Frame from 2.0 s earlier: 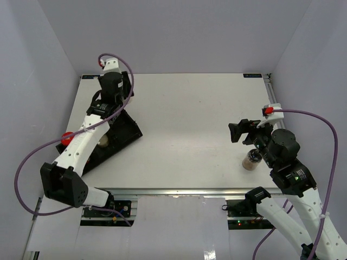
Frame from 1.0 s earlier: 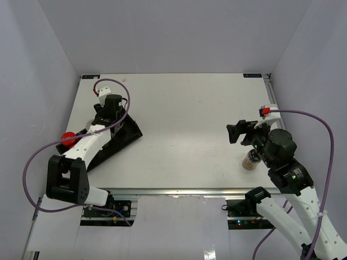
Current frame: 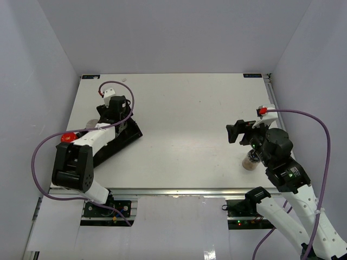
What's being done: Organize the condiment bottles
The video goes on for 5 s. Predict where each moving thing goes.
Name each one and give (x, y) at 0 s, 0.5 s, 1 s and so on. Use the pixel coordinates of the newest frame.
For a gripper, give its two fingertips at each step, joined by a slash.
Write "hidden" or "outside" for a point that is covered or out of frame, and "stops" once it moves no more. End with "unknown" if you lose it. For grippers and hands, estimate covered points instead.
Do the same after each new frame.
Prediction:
brown spice shaker with black cap: (252, 160) (252, 160) (252, 160) (252, 160) (252, 160) (252, 160) (234, 149) (187, 137) (166, 140) (163, 141) (163, 141)
robot's left gripper: (110, 116)/(125, 110) (116, 109)/(133, 104) (148, 124)/(165, 127) (149, 126)/(166, 130) (149, 126)/(165, 129) (149, 126)/(165, 130) (147, 124)/(164, 128) (128, 105)/(147, 105) (119, 110)/(138, 109) (120, 112)/(139, 111) (118, 104)/(137, 105)
robot's right gripper: (227, 125)/(247, 122) (229, 132)/(249, 135) (247, 140)/(265, 151) (249, 150)/(266, 161) (247, 151)/(264, 163) (248, 150)/(262, 160) (234, 141)/(246, 146) (181, 129)/(194, 126) (158, 137)/(169, 132) (157, 139)/(168, 133) (152, 134)/(168, 126)

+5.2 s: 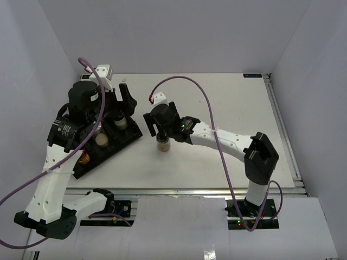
brown spice shaker with black cap: (163, 141) (163, 141) (163, 141) (163, 141) (162, 140) (155, 132) (138, 129) (123, 126) (124, 127) (127, 128) (127, 128)
robot's left gripper: (116, 101)/(136, 102) (135, 111)/(151, 114) (152, 131)/(168, 134) (157, 134)/(172, 138) (157, 137)/(169, 140) (150, 125)/(163, 127) (117, 116)/(131, 113) (116, 126)/(129, 123) (117, 126)/(130, 123) (116, 129)/(133, 125) (127, 102)/(145, 100)
robot's right gripper: (153, 126)/(169, 118) (196, 107)/(215, 104) (209, 120)/(229, 117) (211, 122)/(230, 119) (212, 122)/(231, 119) (212, 122)/(231, 119) (213, 121)/(232, 118) (213, 123)/(232, 121) (213, 125)/(232, 122) (214, 124)/(233, 122) (211, 126)/(230, 123)

